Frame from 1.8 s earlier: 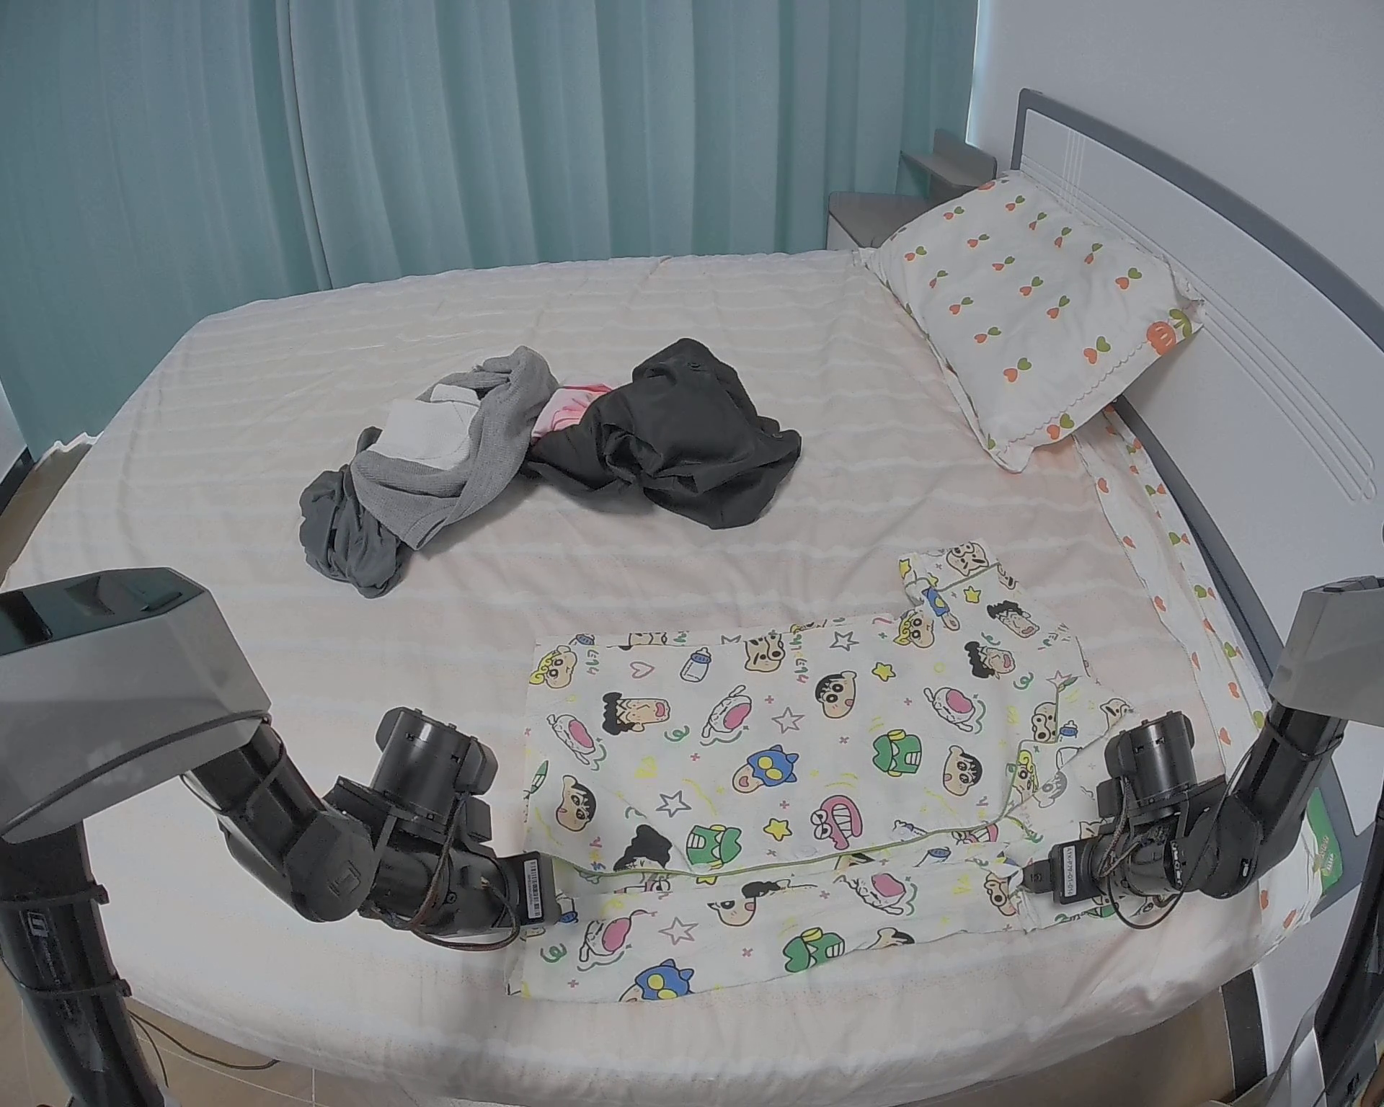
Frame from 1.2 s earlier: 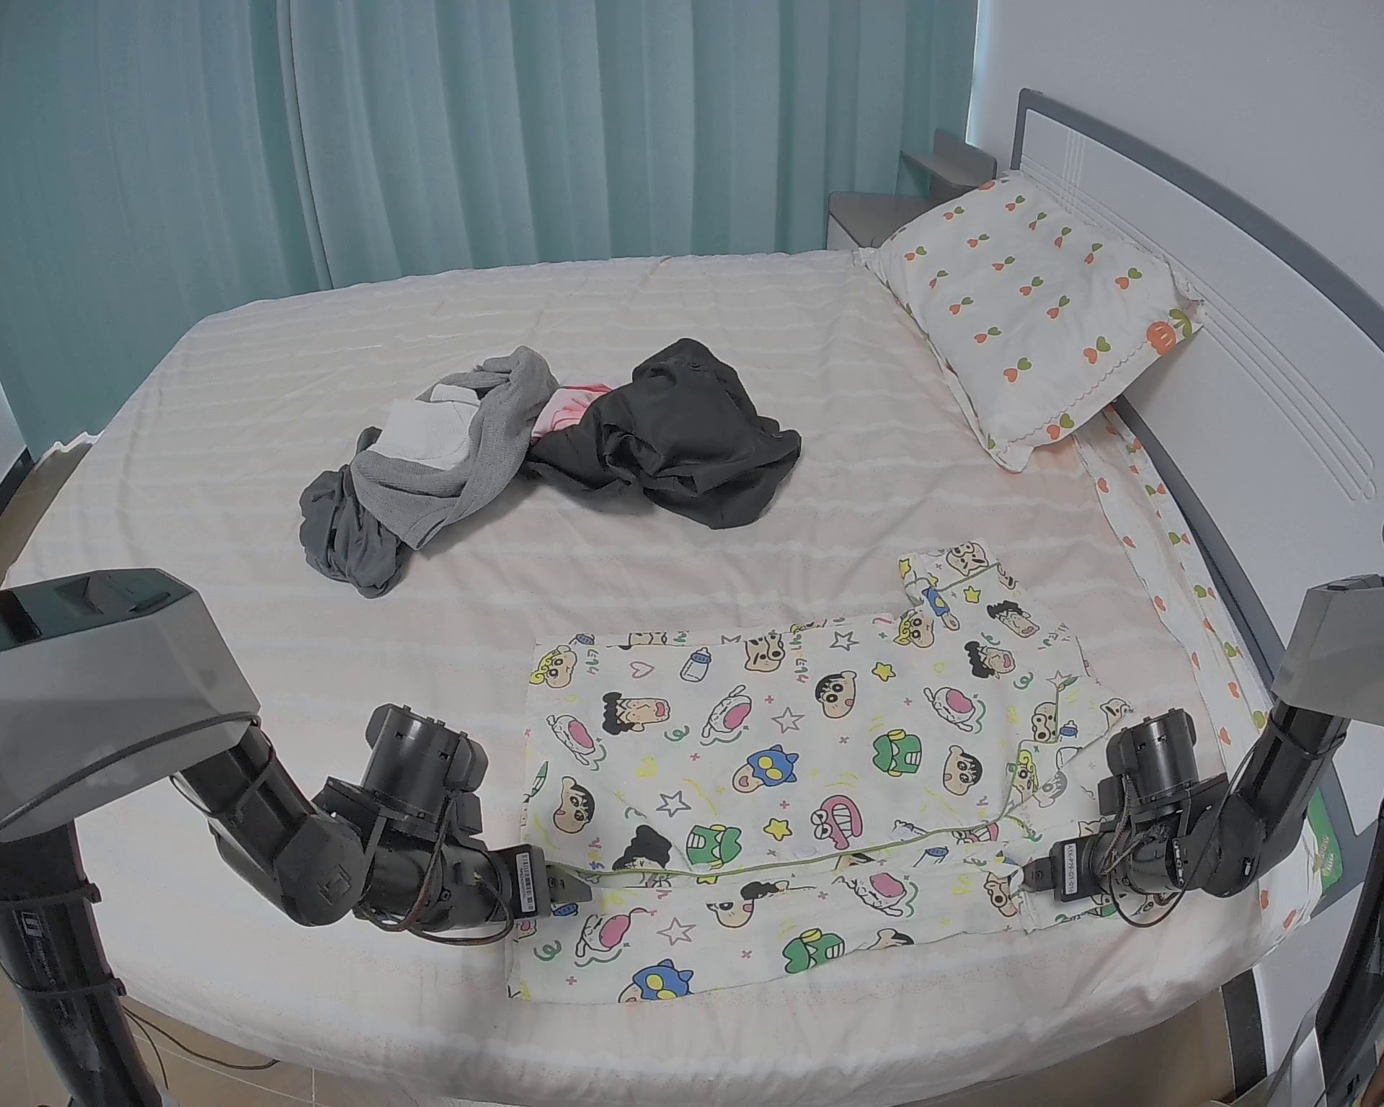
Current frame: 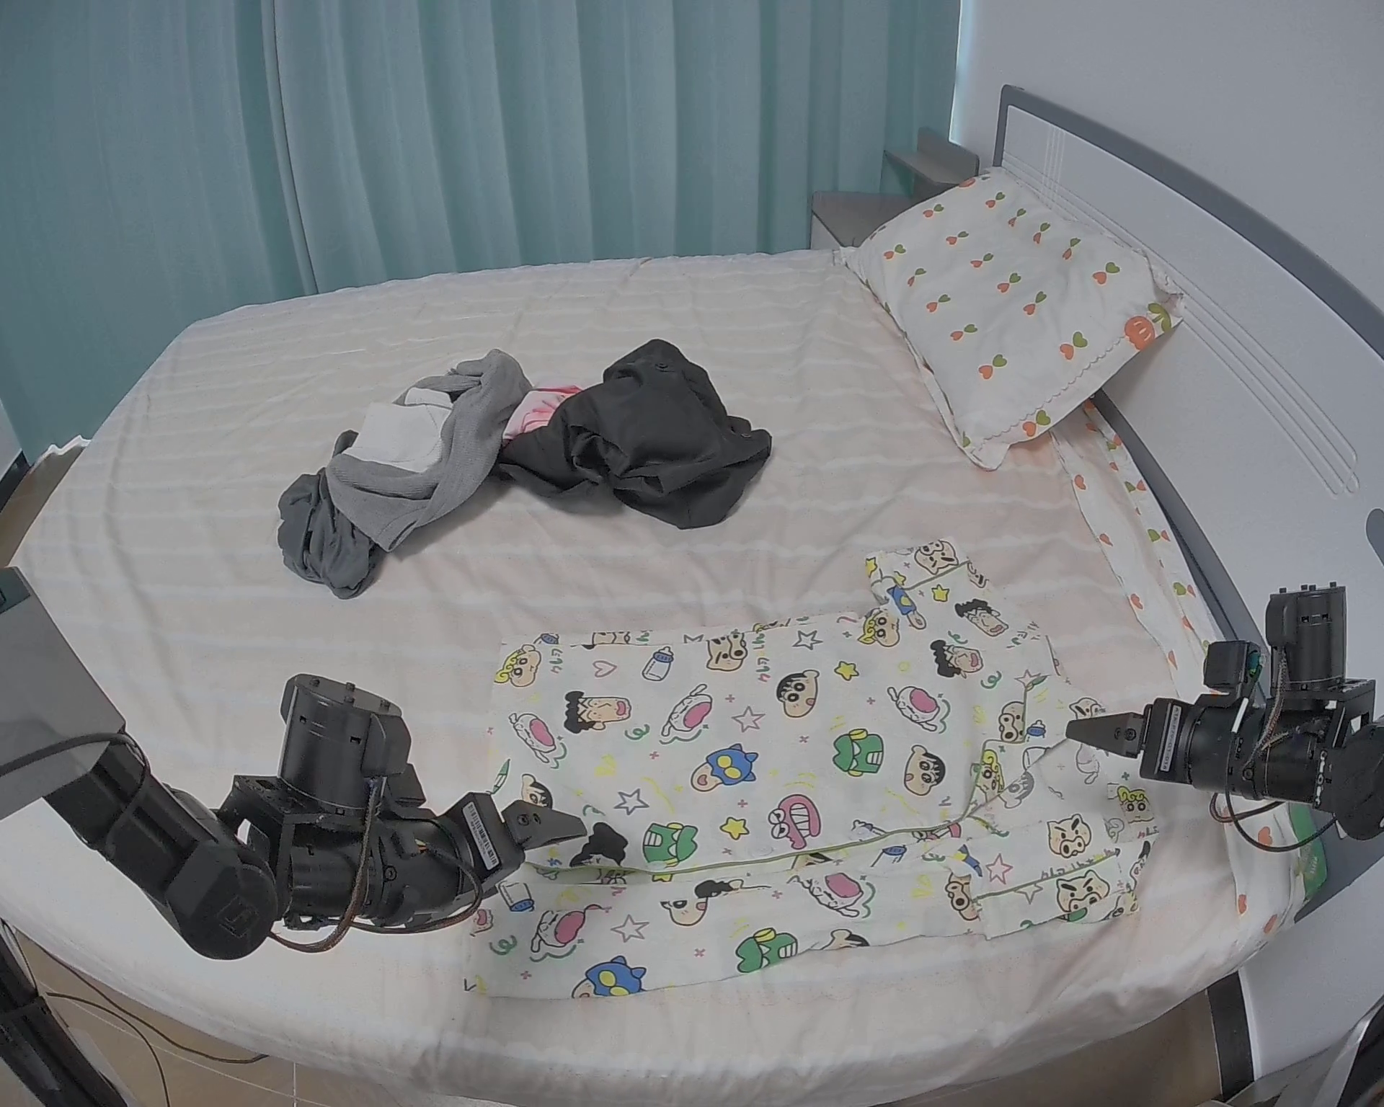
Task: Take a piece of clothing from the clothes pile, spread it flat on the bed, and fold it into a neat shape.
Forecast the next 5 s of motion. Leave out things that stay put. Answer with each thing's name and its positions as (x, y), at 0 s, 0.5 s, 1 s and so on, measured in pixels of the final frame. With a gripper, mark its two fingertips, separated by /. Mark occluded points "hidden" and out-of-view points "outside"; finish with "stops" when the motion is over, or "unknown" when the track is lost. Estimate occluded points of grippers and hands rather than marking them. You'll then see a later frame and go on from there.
white cartoon-print shirt: (798, 781) (752, 800) (756, 845) (759, 858) stops
robot's left gripper: (495, 887)/(579, 830) (491, 859)/(573, 800) (454, 807)/(534, 753) (426, 761)/(509, 745) (451, 775)/(531, 761) (459, 758)/(537, 741) (455, 746)/(528, 728) (490, 740)/(493, 739) (474, 731)/(477, 730) (462, 733)/(466, 732) (425, 727)/(428, 726)
robot's right gripper: (1073, 728)/(1144, 743) (1067, 726)/(1138, 741) (1058, 735)/(1130, 749) (1031, 753)/(1102, 772) (1009, 786)/(1078, 805) (999, 767)/(1068, 785) (994, 766)/(1063, 784) (996, 683)/(1064, 706) (966, 649)/(1035, 665) (944, 663)/(1010, 678) (969, 683)/(973, 685)

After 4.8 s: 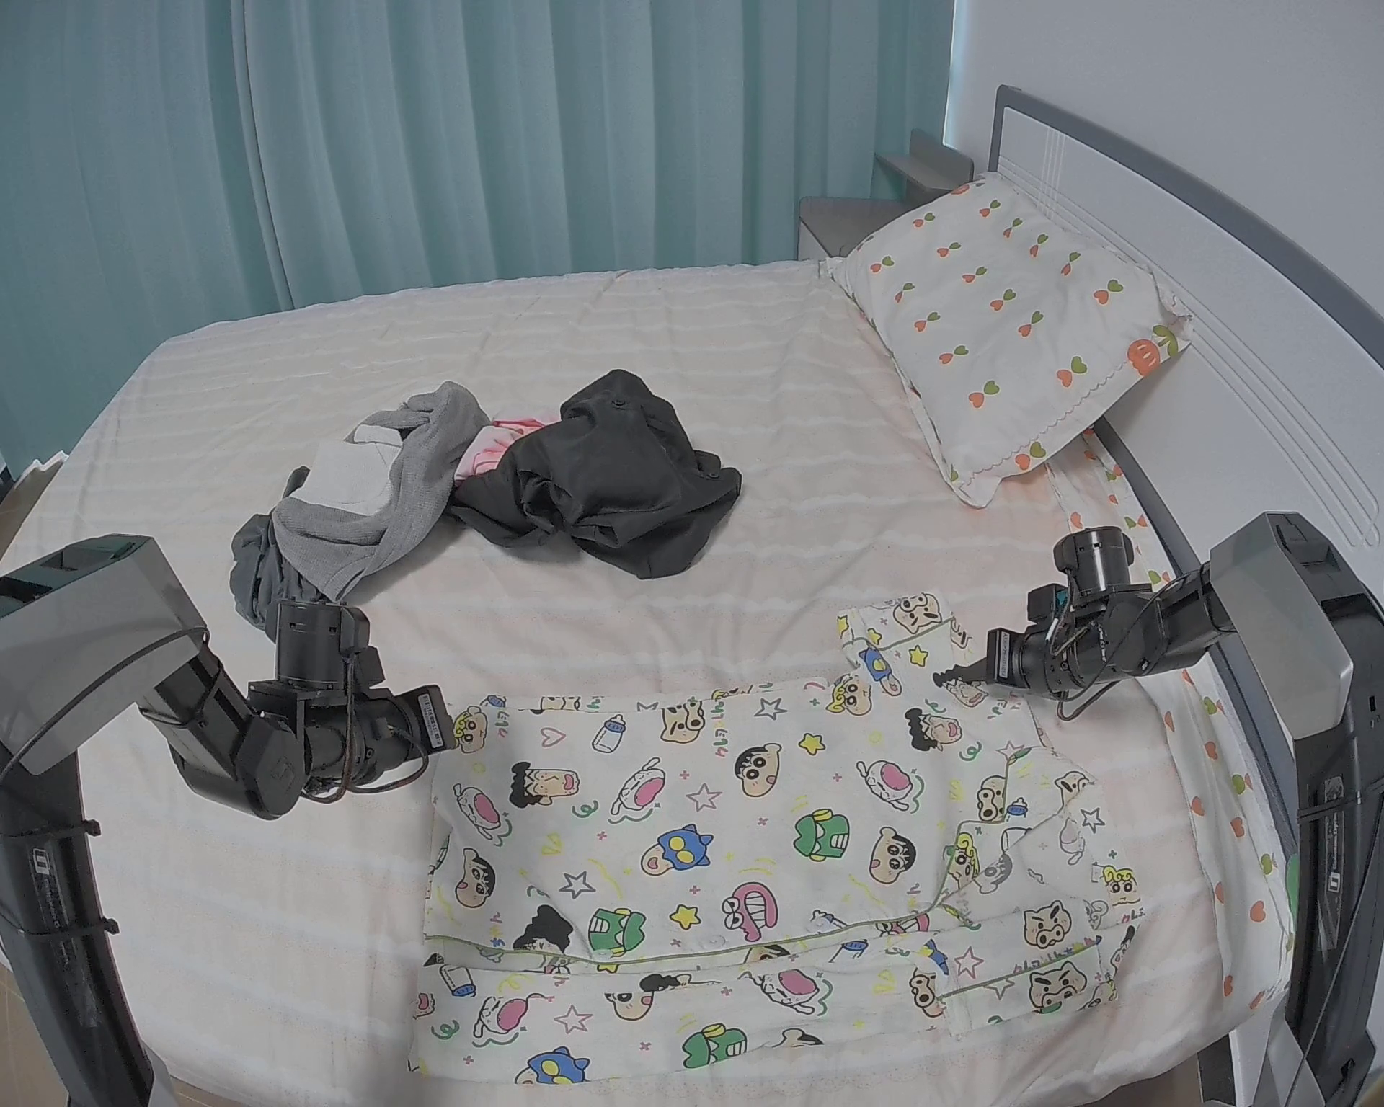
robot's left gripper: (444, 723)/(447, 722) (407, 732)/(427, 727) (410, 735)/(482, 707) (449, 727)/(520, 698) (497, 725)/(521, 713) (492, 704)/(495, 703) (475, 692)/(479, 691) (474, 689)/(478, 688) (484, 687)/(488, 685) (484, 694)/(487, 693) (483, 704)/(487, 702)
robot's right gripper: (965, 677)/(979, 681) (965, 688)/(968, 689) (964, 687)/(968, 687) (965, 684)/(968, 685) (964, 682)/(967, 683) (969, 670)/(972, 671) (980, 663)/(984, 663) (992, 667)/(995, 668) (943, 667)/(997, 686) (923, 703)/(933, 706) (972, 707)/(974, 707)

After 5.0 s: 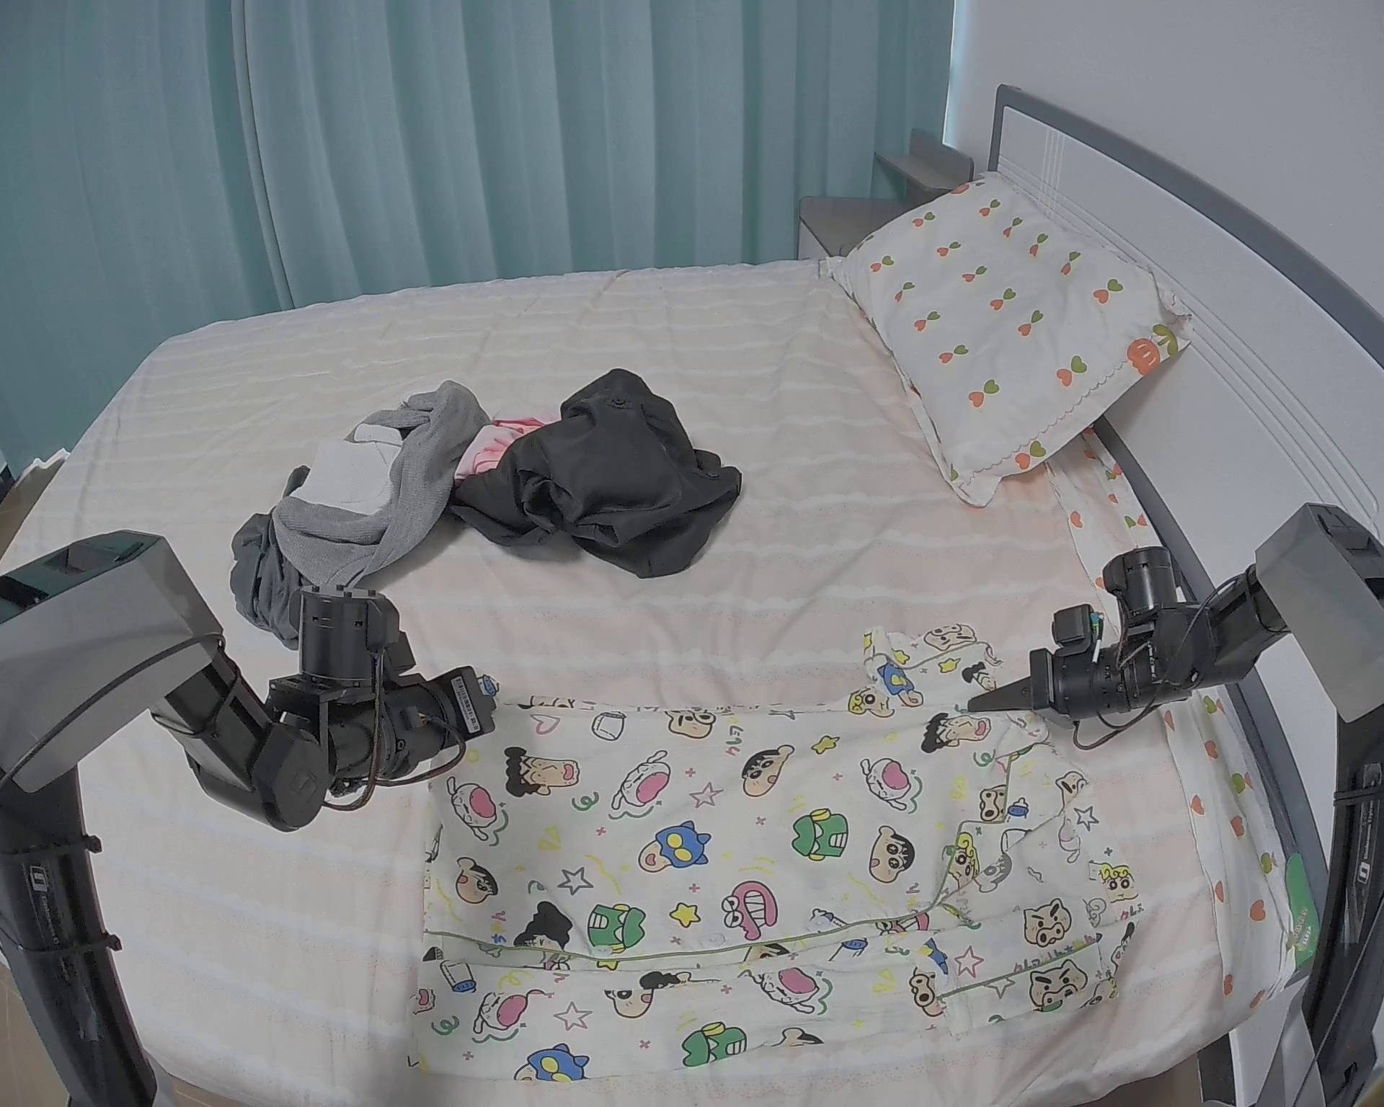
white cartoon-print shirt: (761, 867) (763, 876) (765, 888) (767, 905) (769, 922) (770, 931) stops
robot's left gripper: (483, 704)/(487, 702) (477, 713)/(481, 711) (463, 734)/(467, 732) (453, 787)/(457, 786) (452, 824)/(456, 823) (455, 855)/(458, 855) (467, 878)/(471, 877) (466, 894)/(470, 893) (468, 904)/(472, 904) (470, 915)/(474, 914) (425, 909)/(512, 893)
robot's right gripper: (972, 707)/(974, 707) (992, 720)/(993, 720) (1003, 735)/(1005, 735) (1009, 789)/(1011, 788) (1016, 818)/(1018, 816) (1017, 850)/(1019, 848) (1017, 863)/(1019, 861) (1017, 883)/(1019, 881) (1019, 891)/(1021, 890) (1018, 901)/(1020, 899) (998, 921)/(1045, 878)

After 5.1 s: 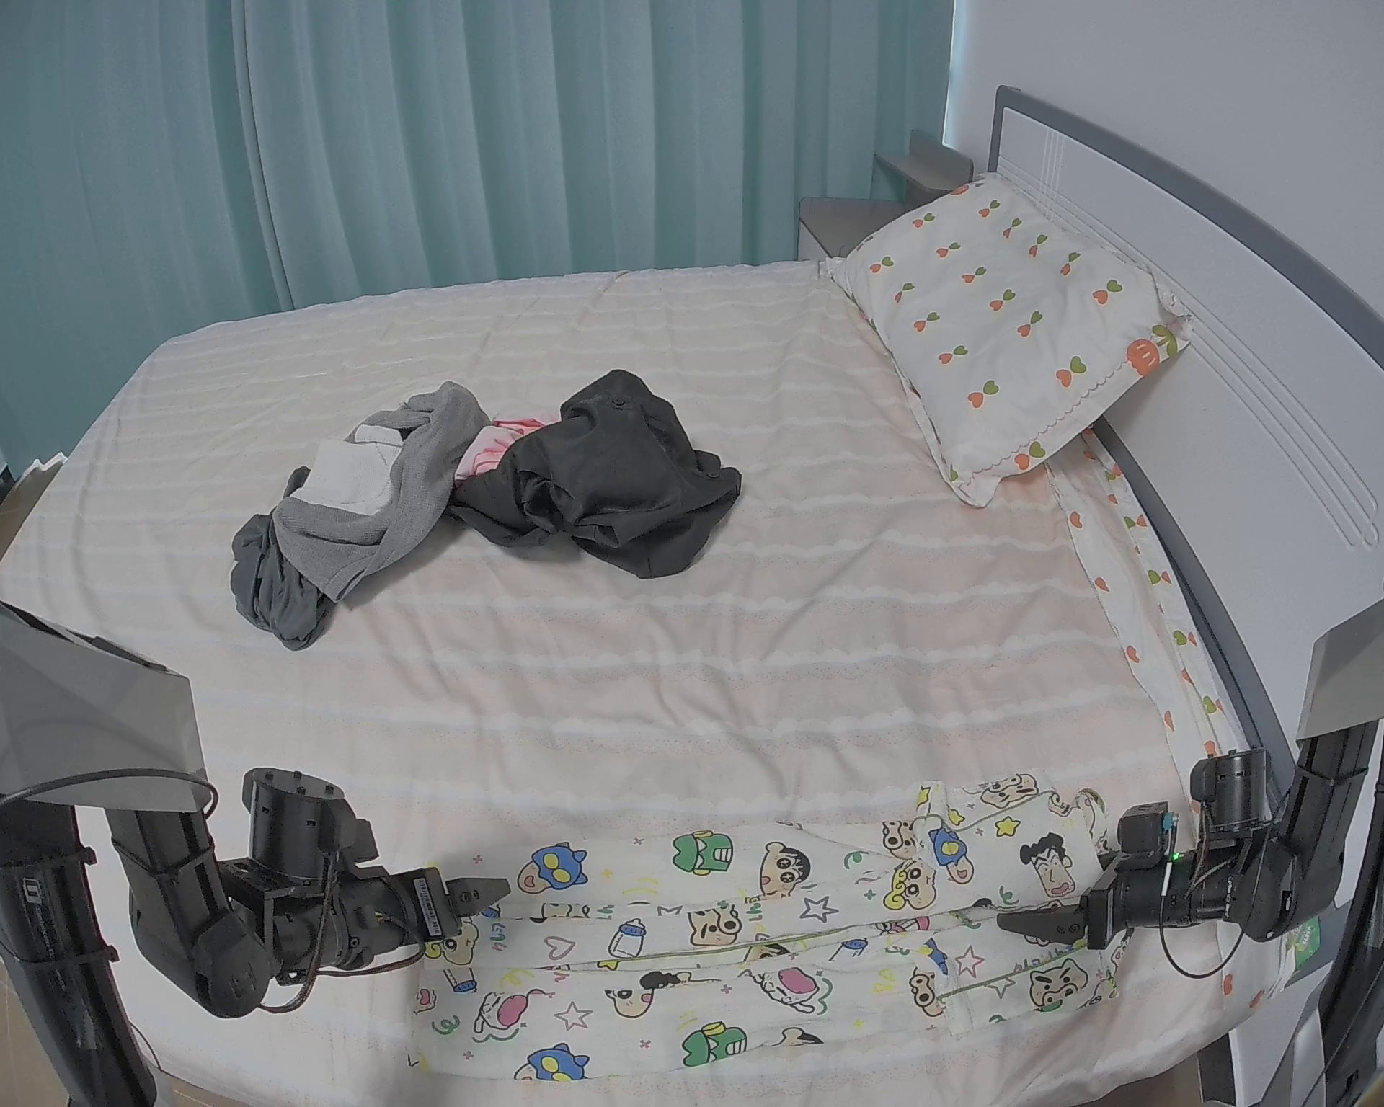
robot's left gripper: (418, 903)/(504, 886) (367, 899)/(437, 859) (403, 918)/(443, 848) (410, 941)/(440, 867) stops
robot's right gripper: (1002, 917)/(1050, 874) (1041, 898)/(1090, 860) (1068, 814)/(1117, 803) (1046, 765)/(1102, 773) (1026, 751)/(1083, 751) (991, 791)/(1050, 785) (982, 810)/(1039, 804) (970, 813)/(1026, 806) (1004, 816)/(1007, 815) (1006, 811)/(1009, 811) (1013, 850)/(1014, 849)

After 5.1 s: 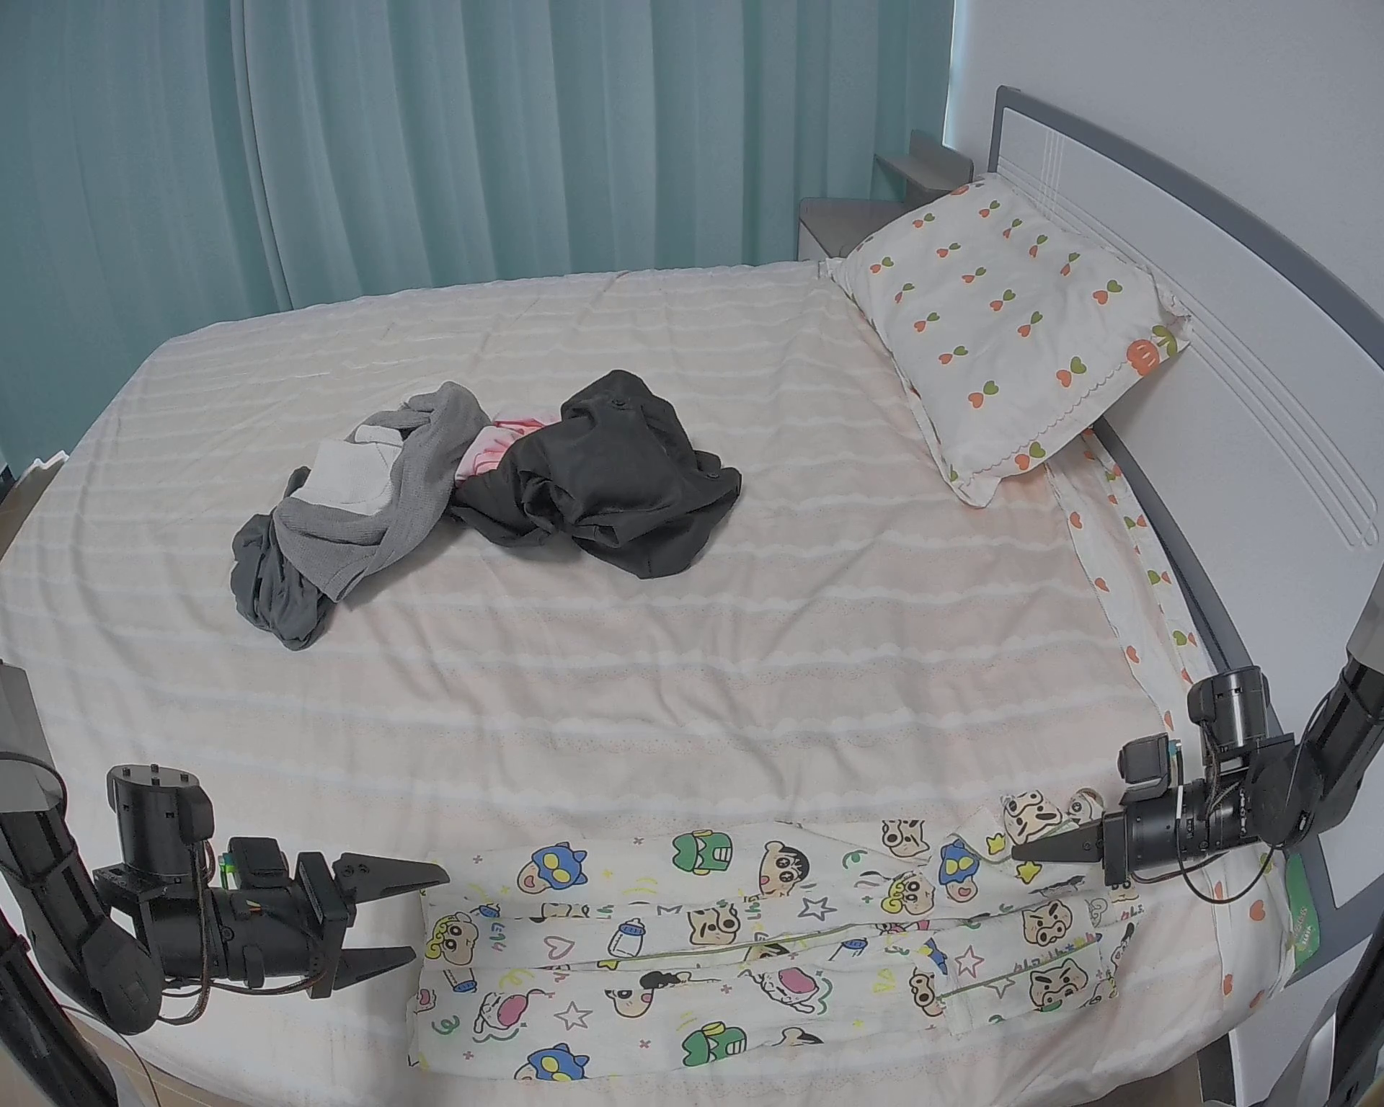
robot's right gripper: (1014, 852)/(1015, 851) (1019, 874)/(1020, 872) (1032, 847)/(1034, 846) (1020, 855)/(1067, 835) (1058, 758)/(1114, 739) (1010, 744)/(1075, 715) (948, 830)/(1020, 787) (956, 832)/(992, 810) (968, 817)/(972, 814) (960, 810)/(964, 807) (931, 846)/(1007, 797)

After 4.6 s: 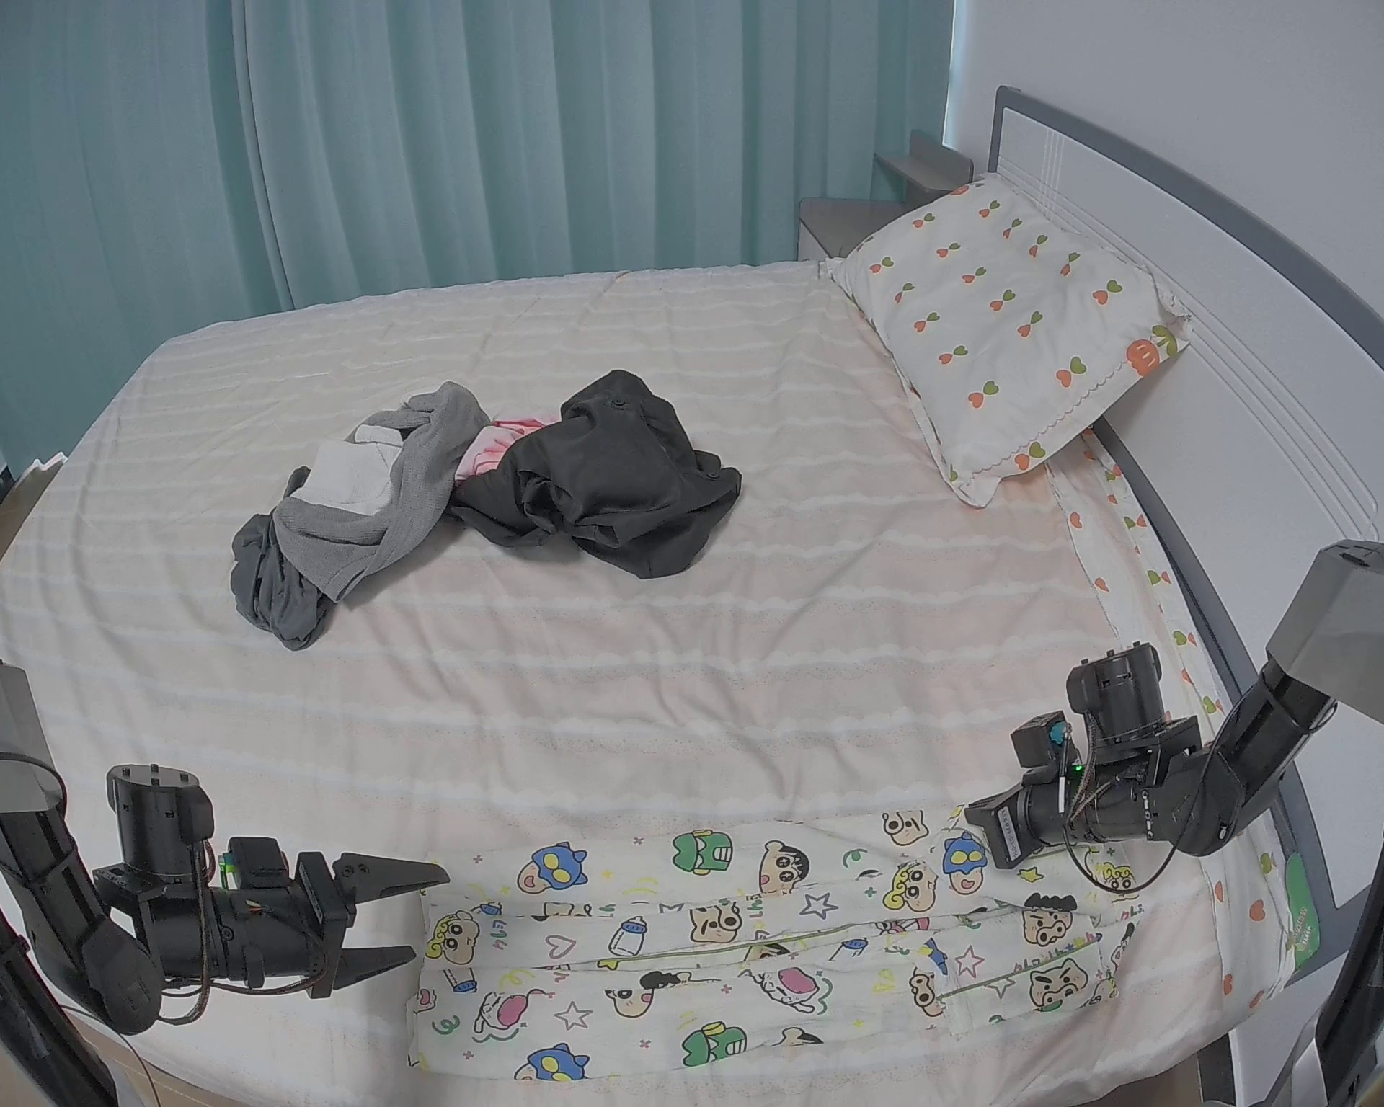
white cartoon-print shirt: (770, 938) (770, 938) (770, 938) (770, 938) (770, 938) (770, 938) (766, 913) (762, 897) (804, 898) (858, 902) (858, 902)
robot's left gripper: (412, 951)/(443, 876) (412, 950)/(443, 876) (412, 950)/(443, 876) (412, 950)/(443, 876) (412, 950)/(443, 876) (415, 957)/(448, 885) (412, 960)/(441, 882) (411, 955)/(439, 876) (404, 943)/(433, 866) (413, 905)/(472, 848) (502, 878)/(568, 822)
robot's right gripper: (967, 813)/(972, 810) (929, 849)/(1005, 800) (966, 825)/(970, 823) (943, 815)/(947, 813) (900, 819)/(971, 781) (981, 816)/(1053, 821) (998, 816)/(1050, 831) (983, 843)/(1036, 859) (986, 841)/(1039, 858) stops

